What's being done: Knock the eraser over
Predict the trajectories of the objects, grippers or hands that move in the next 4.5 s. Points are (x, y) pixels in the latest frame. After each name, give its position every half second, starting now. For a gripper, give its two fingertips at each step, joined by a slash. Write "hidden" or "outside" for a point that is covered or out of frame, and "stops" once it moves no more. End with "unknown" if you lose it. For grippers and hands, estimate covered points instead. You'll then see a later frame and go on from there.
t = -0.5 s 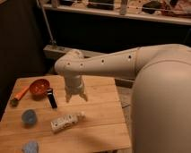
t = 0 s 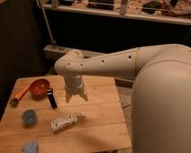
black and white eraser: (52, 99) (52, 99) (52, 99) (52, 99) (52, 99) (52, 99) (52, 99) (52, 99) (49, 99) (39, 105)
robot's right gripper: (68, 102)/(86, 100) (68, 102)/(86, 100) (68, 102)/(86, 100) (68, 102)/(86, 100) (68, 102)/(86, 100) (68, 99)/(85, 97) (69, 94)/(82, 91) (69, 90)/(72, 89) (52, 92)/(53, 91) (38, 90)/(39, 90)

